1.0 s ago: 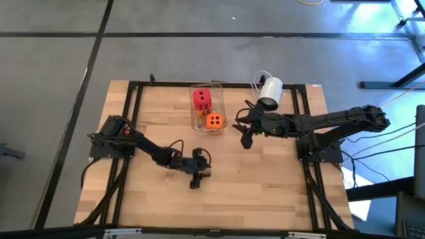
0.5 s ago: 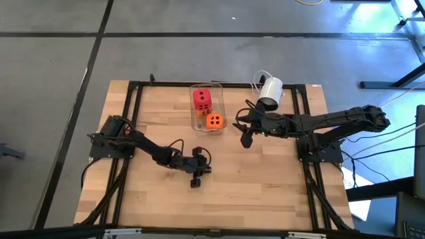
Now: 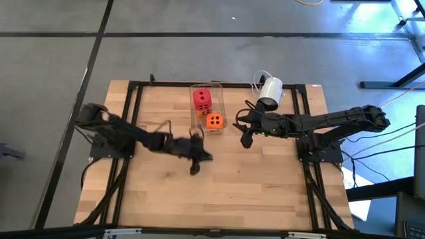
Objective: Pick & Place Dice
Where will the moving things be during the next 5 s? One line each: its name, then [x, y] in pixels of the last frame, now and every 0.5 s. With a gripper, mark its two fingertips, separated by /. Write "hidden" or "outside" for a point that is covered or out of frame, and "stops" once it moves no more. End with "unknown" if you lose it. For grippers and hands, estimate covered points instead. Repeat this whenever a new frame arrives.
robot's left gripper: [212, 158]/[212, 159] [202, 120]/[203, 121] [202, 123]/[202, 123] [200, 124]/[201, 126] [200, 124]/[201, 126] [200, 123]/[201, 127] [186, 108]/[187, 113] [162, 109]/[162, 113] [160, 113]/[161, 116] [159, 113]/[160, 116] [162, 117]/[162, 121]
robot's right gripper: [233, 124]/[236, 119] [233, 124]/[236, 119] [233, 124]/[236, 119] [233, 124]/[236, 119] [233, 124]/[236, 119] [233, 124]/[236, 119] [248, 127]/[250, 122] [261, 128]/[261, 123] [260, 132]/[260, 126] [263, 129]/[263, 125] [267, 129]/[267, 124]

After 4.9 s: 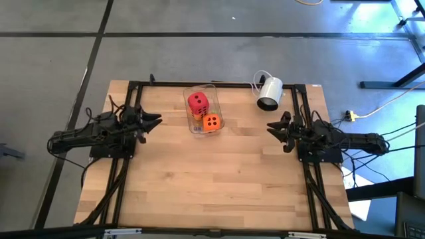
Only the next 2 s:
robot's left gripper: [161, 115]/[161, 119] [167, 122]/[167, 125] stops

